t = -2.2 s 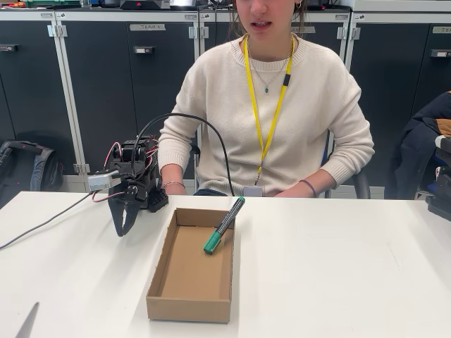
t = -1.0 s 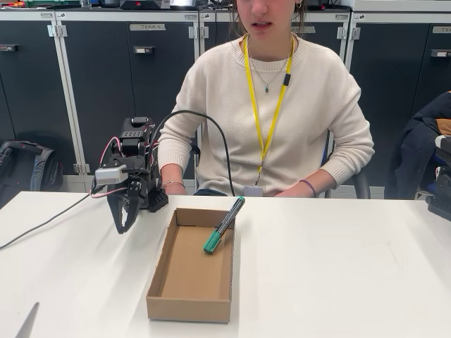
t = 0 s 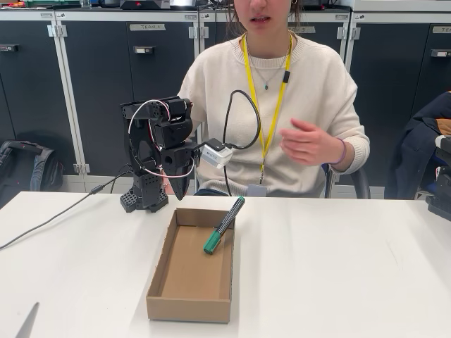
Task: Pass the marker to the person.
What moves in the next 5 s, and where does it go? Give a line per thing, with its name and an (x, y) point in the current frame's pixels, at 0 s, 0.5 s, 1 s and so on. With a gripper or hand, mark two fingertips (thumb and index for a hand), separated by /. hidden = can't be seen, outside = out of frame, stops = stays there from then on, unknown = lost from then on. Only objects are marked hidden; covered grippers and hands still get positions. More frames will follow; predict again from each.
hand on the right: (292, 120)/(281, 132) (373, 137)/(345, 157) (403, 172)/(372, 194) (414, 182)/(388, 204) (417, 186)/(394, 207) (417, 188)/(394, 209) (414, 191)/(391, 212) (415, 185)/(390, 206) (413, 181)/(388, 202) (405, 187)/(378, 208) (403, 185)/(374, 205)
gripper: (183, 199)/(183, 199) (183, 227)/(183, 227) (189, 239)/(189, 239) (191, 257)/(191, 257) (196, 254)/(196, 254) (191, 270)/(191, 270) (206, 253)/(206, 253) (205, 226)/(205, 226) (201, 220)/(202, 220) (206, 228)/(206, 228) (211, 226)/(214, 227)

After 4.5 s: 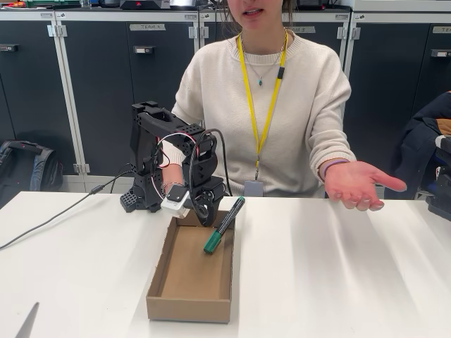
green-capped marker: (224, 225) (224, 225) (224, 225) (224, 225) (224, 226) (223, 226) (223, 226) (222, 226) (224, 223) (229, 219) (254, 205)
hand on the right: (405, 187)/(378, 208) (403, 185)/(374, 205) (379, 187)/(346, 205) (339, 193)/(302, 210) (348, 191)/(315, 210) (348, 194)/(313, 213) (347, 196)/(312, 214) (336, 195)/(300, 212) (338, 191)/(301, 209) (340, 187)/(303, 205) (353, 190)/(318, 208)
gripper: (206, 228)/(206, 228) (211, 226)/(214, 227) (213, 230)/(220, 232) (213, 233)/(220, 235) (210, 234)/(218, 237) (211, 236)/(220, 240) (213, 237)/(219, 239) (212, 237)/(217, 239) (212, 219)/(218, 220) (228, 229)/(235, 225) (277, 216)/(282, 212)

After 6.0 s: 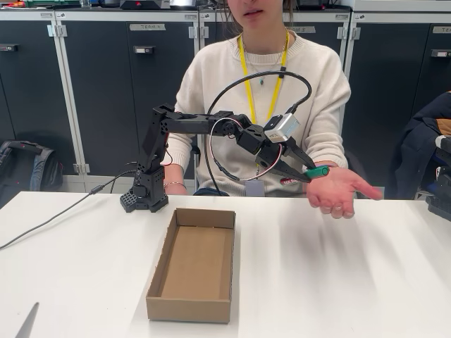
green-capped marker: (305, 176) (315, 180) (325, 184) (332, 185) (337, 184) (343, 196) (347, 208) (347, 211) stops
hand on the right: (381, 196)/(348, 215) (380, 202)/(348, 221) (380, 208)/(347, 228) (379, 207)/(346, 225) (376, 201)/(346, 216) (364, 201)/(346, 213) (359, 208)/(344, 222) (358, 210)/(343, 225) (358, 211)/(342, 226) stops
gripper: (313, 181)/(316, 176) (314, 189)/(318, 184) (328, 201)/(331, 196) (343, 185)/(345, 179) (348, 187)/(350, 182) (348, 193)/(353, 180) (344, 205)/(351, 190) (339, 204)/(345, 190) (326, 186)/(335, 173) (322, 189)/(331, 175) (322, 189)/(331, 175)

